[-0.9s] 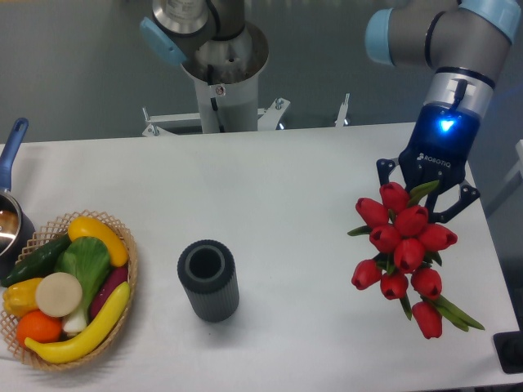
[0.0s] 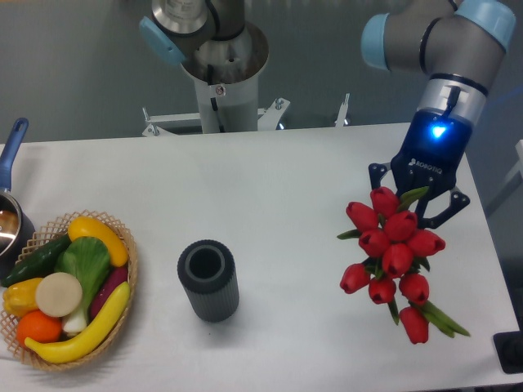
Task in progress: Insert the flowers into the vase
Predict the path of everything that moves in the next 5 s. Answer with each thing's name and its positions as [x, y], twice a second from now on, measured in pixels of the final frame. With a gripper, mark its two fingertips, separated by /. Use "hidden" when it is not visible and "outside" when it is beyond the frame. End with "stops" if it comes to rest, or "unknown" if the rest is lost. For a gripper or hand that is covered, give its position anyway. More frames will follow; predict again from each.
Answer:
red tulip bouquet: [395, 259] [361, 260] [314, 239] [261, 208] [220, 198] [179, 188] [165, 189] [169, 204] [181, 228] [195, 241] [199, 247]
gripper: [401, 250]/[382, 242] [375, 266]/[357, 257] [327, 250]/[309, 238] [259, 212]/[244, 198] [214, 199]/[201, 184] [182, 205]/[171, 190] [179, 208]/[167, 191] [180, 221]/[169, 204] [190, 244]/[178, 227] [205, 252]/[193, 234] [208, 258]/[196, 242]

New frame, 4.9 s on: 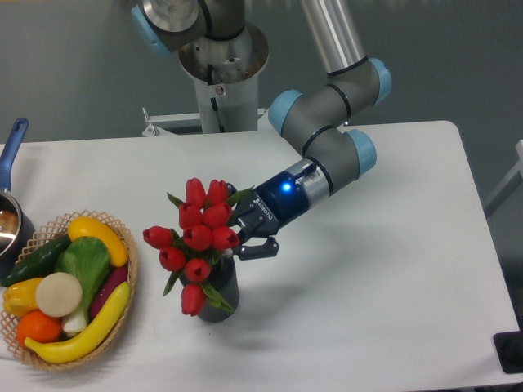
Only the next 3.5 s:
red tulip bouquet: [199, 246] [201, 252] [202, 260] [202, 265] [201, 266] stops
gripper: [208, 258]/[196, 241] [214, 268]/[199, 246] [233, 276]/[202, 236] [249, 278]/[215, 239] [294, 280]/[258, 247] [396, 228]/[347, 208] [464, 174]/[412, 161] [475, 146]/[427, 128]

